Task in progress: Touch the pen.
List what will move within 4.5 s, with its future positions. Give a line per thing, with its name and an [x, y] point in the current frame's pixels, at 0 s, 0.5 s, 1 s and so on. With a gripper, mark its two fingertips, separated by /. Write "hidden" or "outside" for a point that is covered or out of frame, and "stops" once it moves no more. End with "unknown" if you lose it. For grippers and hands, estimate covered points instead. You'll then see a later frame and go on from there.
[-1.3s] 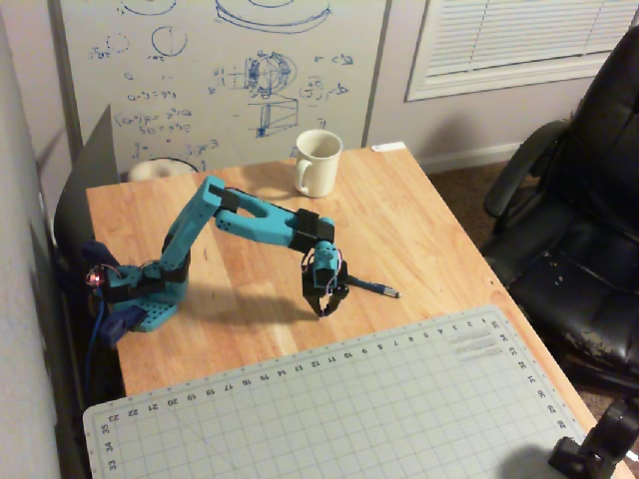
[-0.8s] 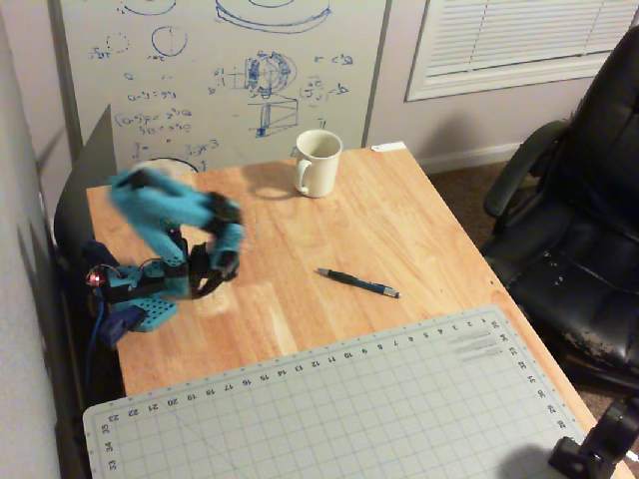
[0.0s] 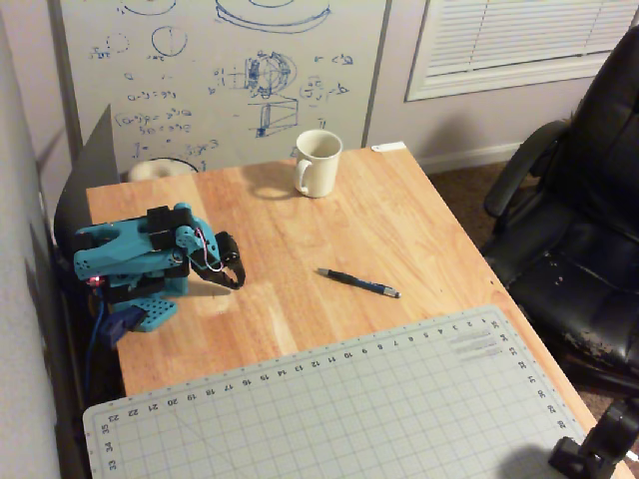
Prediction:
robot gripper: [237, 288]/[242, 285] [240, 284]/[245, 281] [249, 270]/[253, 267] [292, 247]/[296, 244] [342, 253]/[348, 251] [347, 267]/[353, 265] [350, 276]/[355, 274] stops

